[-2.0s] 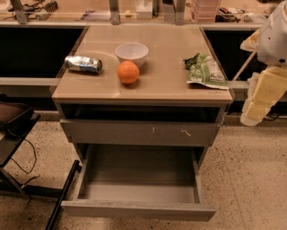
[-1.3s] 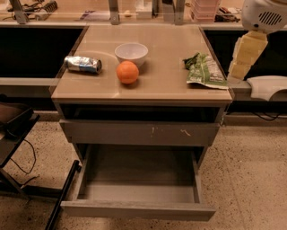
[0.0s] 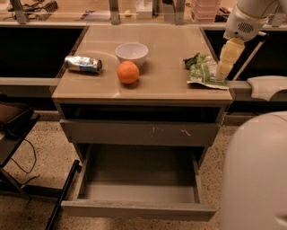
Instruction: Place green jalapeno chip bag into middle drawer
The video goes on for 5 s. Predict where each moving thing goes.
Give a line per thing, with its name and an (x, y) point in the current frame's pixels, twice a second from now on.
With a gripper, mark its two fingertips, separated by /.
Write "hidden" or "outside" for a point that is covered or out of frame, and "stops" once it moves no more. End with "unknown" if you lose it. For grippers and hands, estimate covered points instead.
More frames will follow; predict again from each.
green chip bag: (205, 71) (205, 71) (205, 71) (206, 71) (206, 68) (205, 68) (204, 69) (205, 71) (209, 70) (220, 64) (247, 55)
robot gripper: (220, 80)/(223, 54) (215, 83)/(216, 60) (208, 84)/(209, 61) (202, 87)/(203, 62) (197, 90)/(199, 65) (195, 87)/(197, 66) (195, 83)/(196, 70) (198, 80)/(197, 74) (201, 78)/(201, 72) (212, 73)/(211, 66) (239, 64)/(239, 56)

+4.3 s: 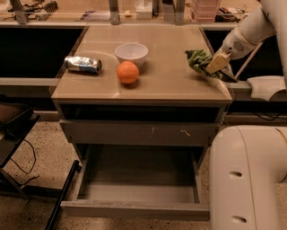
green chip bag: (211, 67) (238, 58) (265, 49) (282, 43) (284, 47) (280, 71) (262, 127) (260, 134) (254, 136) (218, 144) (200, 141)
robot gripper: (203, 76)/(202, 70) (230, 67)/(230, 60) (258, 58)/(257, 50) (275, 52)/(275, 43) outside outside (248, 132)/(250, 124) (245, 139)/(247, 131) (239, 140)/(240, 133) (207, 149)/(208, 141) (191, 145)/(192, 138)

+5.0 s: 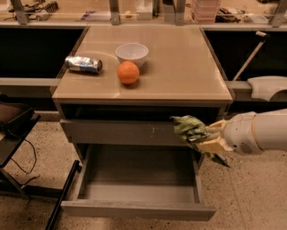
green chip bag: (200, 141) (213, 147) (204, 155) (204, 154) (198, 150) (190, 145) (188, 141) (183, 152) (179, 155) (179, 155) (175, 161)
robot gripper: (191, 145)/(192, 138) (203, 151)/(205, 144) (196, 161)/(197, 154) (196, 159)/(197, 152) (190, 154)/(191, 148) (184, 149)/(185, 143) (182, 145)/(183, 139) (178, 156)/(180, 150) (175, 159)/(177, 153) (176, 158)/(177, 152) (172, 165)/(174, 159)

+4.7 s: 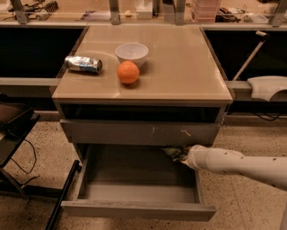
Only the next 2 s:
green chip bag: (179, 155) (173, 164) (167, 170) (160, 173) (154, 177)
robot gripper: (176, 158)/(177, 152) (171, 168)/(172, 163) (165, 174)/(166, 168) (158, 177)/(159, 172) (152, 180)/(153, 175)

